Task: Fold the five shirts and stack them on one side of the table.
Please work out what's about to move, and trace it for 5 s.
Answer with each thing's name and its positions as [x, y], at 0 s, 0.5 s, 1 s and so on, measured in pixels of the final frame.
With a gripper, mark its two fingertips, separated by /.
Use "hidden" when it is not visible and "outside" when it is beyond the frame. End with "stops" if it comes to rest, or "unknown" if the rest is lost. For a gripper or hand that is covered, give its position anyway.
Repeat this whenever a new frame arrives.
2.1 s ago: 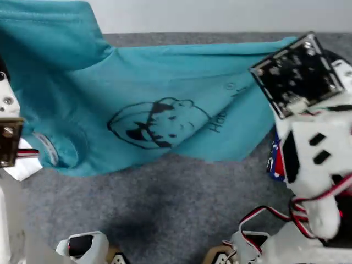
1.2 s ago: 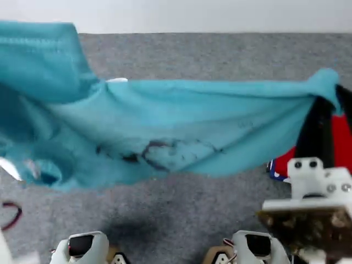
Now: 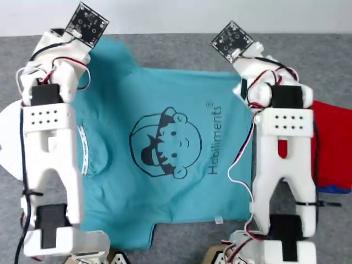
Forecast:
teal printed T-shirt: [154, 143] [157, 114] [153, 132] [151, 147] [150, 157] [154, 161] [152, 156] [145, 133] [137, 110] [141, 109] [157, 120]
left gripper: [83, 51]/[77, 50] [89, 23]/[84, 22] [93, 55]/[88, 55] [96, 88]/[91, 89] [96, 136]/[92, 137] [93, 167]/[89, 169] [85, 159]/[81, 161] [53, 114]/[50, 116] [20, 68]/[19, 72] [16, 32]/[13, 34] [54, 15]/[49, 14]
right gripper: [245, 84]/[250, 82] [243, 55]/[249, 54] [242, 82]/[247, 81] [238, 110]/[244, 110] [237, 144]/[243, 144] [238, 164]/[244, 164] [244, 147]/[249, 147] [270, 113]/[277, 111] [297, 78]/[305, 74] [296, 64]/[304, 61] [265, 68]/[271, 67]

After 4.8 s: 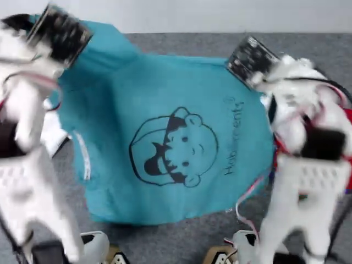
teal printed T-shirt: [154, 129] [161, 107] [161, 96] [160, 121] [158, 126] [143, 99] [131, 104] [133, 129] [146, 140] [161, 138] [158, 129]
left gripper: [37, 19]/[32, 18] [79, 10]/[74, 9] [87, 4]/[81, 3] [96, 58]/[91, 58] [89, 68]/[83, 68] [29, 18]/[22, 18] outside [2, 58]/[0, 62] [32, 48]/[29, 49] [75, 32]/[70, 30] [88, 21]/[83, 18]
right gripper: [271, 74]/[276, 73] [257, 59]/[263, 58] [264, 32]/[271, 29] [255, 76]/[261, 74] [254, 90]/[260, 89] [290, 72]/[297, 69] [330, 94]/[339, 88] [324, 115]/[333, 110] [298, 114]/[304, 109] [269, 97]/[274, 92] [257, 61]/[262, 57]

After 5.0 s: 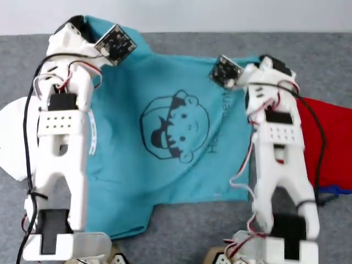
teal printed T-shirt: [158, 129] [157, 125] [153, 148] [152, 158] [151, 165] [151, 165] [151, 165] [151, 165] [152, 165] stops
left gripper: [88, 21]/[83, 18] [90, 28]/[84, 25] [88, 77]/[83, 75] [93, 128]/[88, 129] [96, 169]/[90, 171] [84, 168]/[76, 168] [73, 166]/[63, 164] [64, 166]/[53, 163] [58, 167]/[47, 164] [43, 166]/[32, 164] [25, 168]/[14, 168]
right gripper: [257, 61]/[262, 57] [253, 58]/[259, 54] [241, 107]/[246, 106] [242, 138]/[247, 137] [240, 162]/[246, 162] [227, 162]/[236, 160] [215, 161]/[227, 158] [214, 167]/[225, 163] [224, 174]/[233, 171] [203, 166]/[213, 162] [158, 165]/[168, 159]

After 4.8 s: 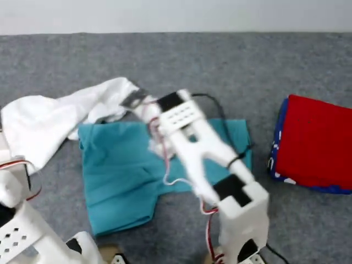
right gripper: [168, 160]/[178, 154] [142, 172]/[151, 167] [130, 178]/[139, 173] [128, 180]/[136, 175] [129, 180]/[136, 175] [139, 170]/[145, 166] [142, 165]/[149, 161] [126, 179]/[133, 171] [106, 197]/[110, 186] [107, 198]/[111, 188] [99, 182]/[103, 173]

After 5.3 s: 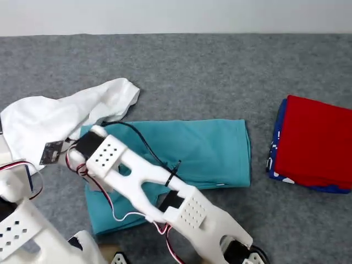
right gripper: [102, 189]/[107, 179] [106, 199]/[110, 190] [98, 193]/[100, 188] [95, 186]/[97, 182] [95, 186]/[97, 182] [95, 186]/[98, 180] [96, 190]/[100, 180] [99, 195]/[103, 187] [97, 188]/[99, 184] [98, 175]/[100, 170] [98, 175]/[101, 170]

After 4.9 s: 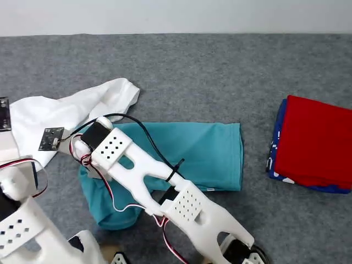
left gripper: [33, 166]/[22, 166] [33, 166]/[22, 166] [33, 166]/[22, 166] [33, 166]/[22, 166] [35, 167]/[24, 167] [36, 167]/[25, 167] [36, 167]/[25, 167] [36, 167]/[25, 167] [36, 167]/[25, 167] [46, 165]/[34, 166] [69, 159]/[54, 160]
right gripper: [98, 175]/[100, 170] [99, 174]/[103, 166] [106, 166]/[112, 158] [119, 152]/[127, 145] [127, 148]/[134, 141] [131, 144]/[139, 138] [132, 141]/[139, 136] [133, 139]/[139, 134] [134, 138]/[141, 133] [147, 139]/[156, 134] [189, 142]/[202, 138]

